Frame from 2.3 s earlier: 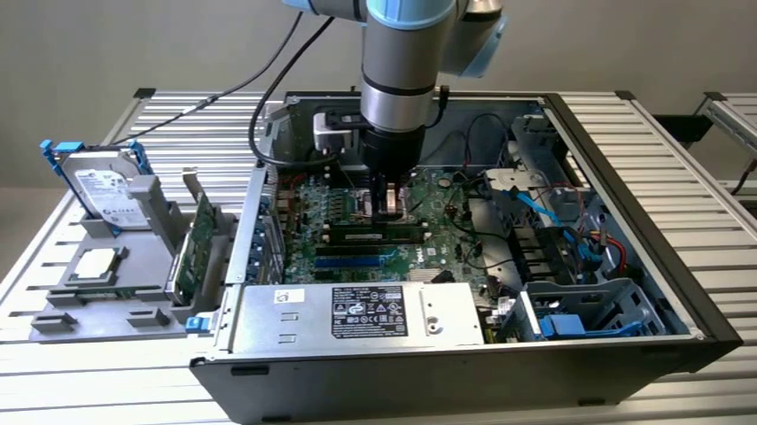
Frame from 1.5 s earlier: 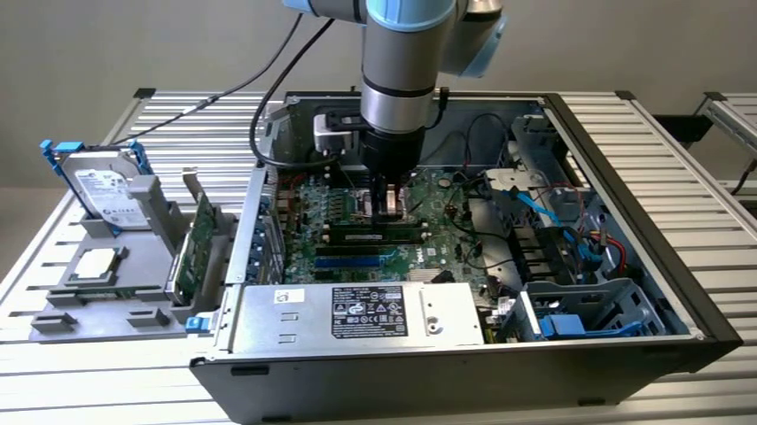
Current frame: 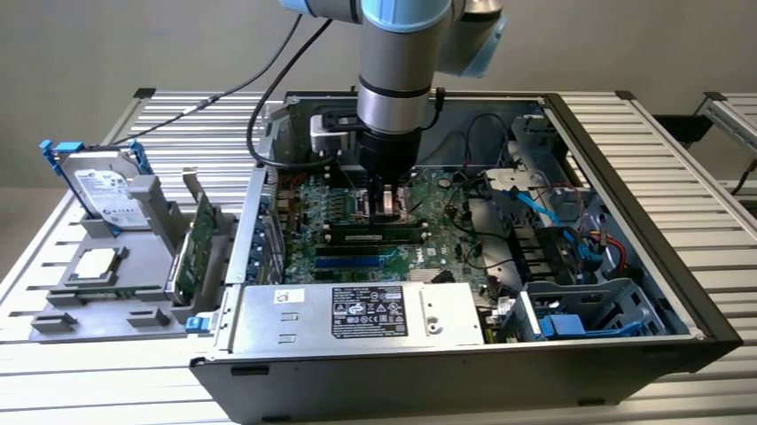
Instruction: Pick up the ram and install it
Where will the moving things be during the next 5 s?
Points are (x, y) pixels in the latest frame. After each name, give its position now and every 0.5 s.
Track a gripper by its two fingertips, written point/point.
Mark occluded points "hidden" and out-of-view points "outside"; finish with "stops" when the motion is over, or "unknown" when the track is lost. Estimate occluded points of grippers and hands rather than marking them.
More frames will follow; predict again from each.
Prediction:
gripper: (376, 229)/(376, 229) (375, 229)/(375, 229) (376, 222)/(376, 223) (376, 212)/(376, 213) stops

